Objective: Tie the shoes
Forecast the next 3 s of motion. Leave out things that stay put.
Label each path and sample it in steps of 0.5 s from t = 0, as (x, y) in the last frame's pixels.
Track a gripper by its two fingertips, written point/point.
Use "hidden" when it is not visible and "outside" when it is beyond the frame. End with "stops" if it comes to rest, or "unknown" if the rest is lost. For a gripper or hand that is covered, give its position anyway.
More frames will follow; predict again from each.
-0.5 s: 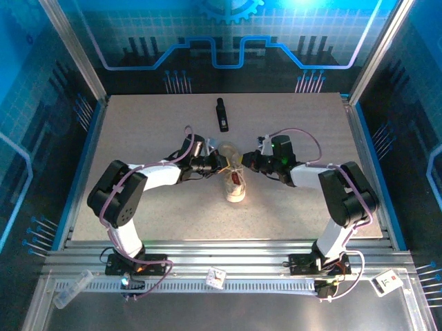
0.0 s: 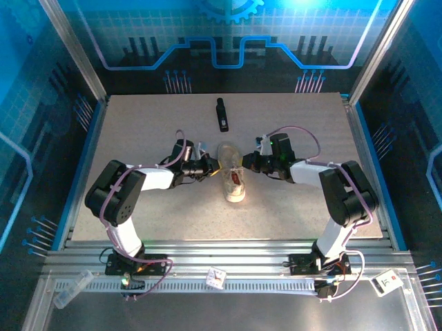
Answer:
robot's left gripper: (221, 167)/(221, 167) (220, 170)/(220, 170) (218, 171)/(218, 171) (202, 148)/(213, 145) (156, 138)/(179, 139) (146, 166)/(169, 165) (149, 157)/(172, 159)
robot's right gripper: (241, 162)/(241, 162) (243, 164)/(243, 164) (245, 164)/(245, 164) (251, 139)/(267, 141) (289, 144)/(311, 146) (289, 157)/(312, 155) (284, 155)/(306, 151)

